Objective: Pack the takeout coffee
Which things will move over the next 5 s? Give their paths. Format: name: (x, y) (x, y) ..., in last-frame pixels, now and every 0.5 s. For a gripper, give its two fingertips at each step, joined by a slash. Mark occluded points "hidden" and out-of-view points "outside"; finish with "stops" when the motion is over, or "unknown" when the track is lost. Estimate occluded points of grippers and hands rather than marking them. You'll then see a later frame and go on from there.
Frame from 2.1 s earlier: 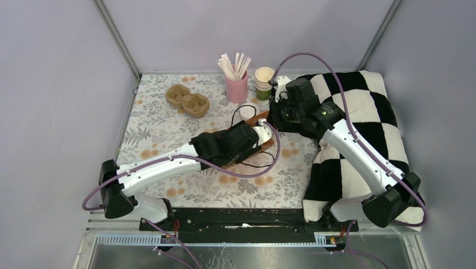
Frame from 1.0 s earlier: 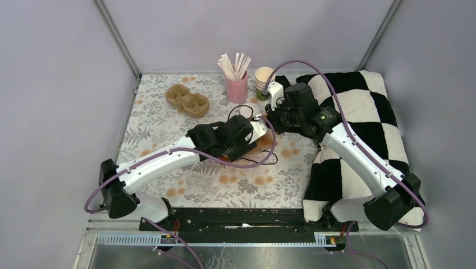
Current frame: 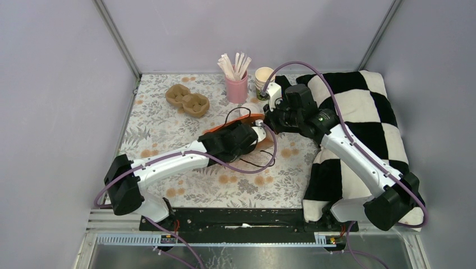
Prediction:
robot's left gripper: (224, 132)/(232, 145) (227, 130)/(234, 142) (233, 137)/(241, 149) (233, 143)/(240, 155) (231, 144)/(238, 156) (229, 141)/(236, 154) (227, 135)/(233, 147) (228, 135)/(234, 147) (228, 133)/(235, 146) (224, 130)/(232, 142) (224, 129)/(232, 140)
robot's right gripper: (263, 124)/(263, 124) (263, 125)/(263, 125) (266, 128)/(269, 126) (265, 133)/(272, 129) (264, 132)/(265, 132) (265, 129)/(265, 129) (264, 130)/(264, 130) stops

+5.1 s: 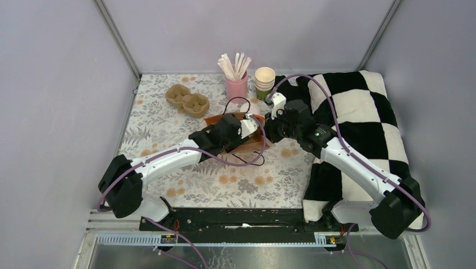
orange paper bag: (236, 133) (237, 133) (239, 133) (241, 132) (240, 130) (235, 124) stops
robot's left gripper: (225, 129)/(232, 140) (224, 129)/(232, 139) (222, 130)/(235, 146) (227, 128)/(243, 145) (234, 124)/(252, 139) (204, 94)/(230, 104) (189, 95)/(216, 98) (180, 82)/(200, 75) (206, 65)/(216, 62) (212, 64)/(216, 63) (215, 68)/(220, 66)
robot's right gripper: (262, 132)/(262, 132) (262, 131)/(262, 131) (262, 127)/(263, 126) (264, 124)/(265, 123) (262, 118)/(264, 118) (258, 111)/(263, 110) (253, 116)/(264, 115) (259, 96)/(280, 95) (284, 101)/(310, 98) (291, 100)/(317, 97) (288, 101)/(313, 97)

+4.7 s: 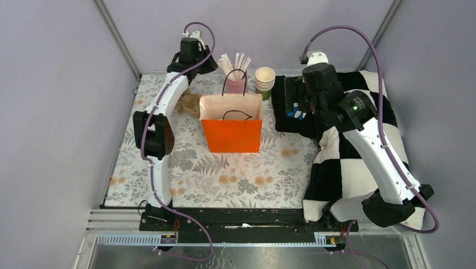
white wrapped straw: (229, 75) (229, 75) (229, 75) (229, 75) (229, 74) (229, 73) (228, 66) (218, 52) (202, 52) (212, 77) (234, 114)
robot's left gripper: (213, 66)/(217, 65) (216, 65)/(221, 63) (219, 64)/(221, 63) (219, 63)/(219, 63) (219, 53)/(220, 53) (218, 51)/(219, 51) (216, 42)/(216, 42) (207, 31)/(207, 31) (157, 13)/(157, 13) (187, 51)/(187, 51) (230, 87)/(233, 87)
robot's right gripper: (289, 100)/(315, 97) (288, 101)/(313, 97) (288, 101)/(313, 97) (287, 101)/(312, 97) (287, 101)/(312, 97) (287, 101)/(312, 97) (287, 101)/(313, 97) (287, 101)/(312, 97) (281, 102)/(306, 98) (278, 107)/(301, 106) (283, 106)/(307, 106)

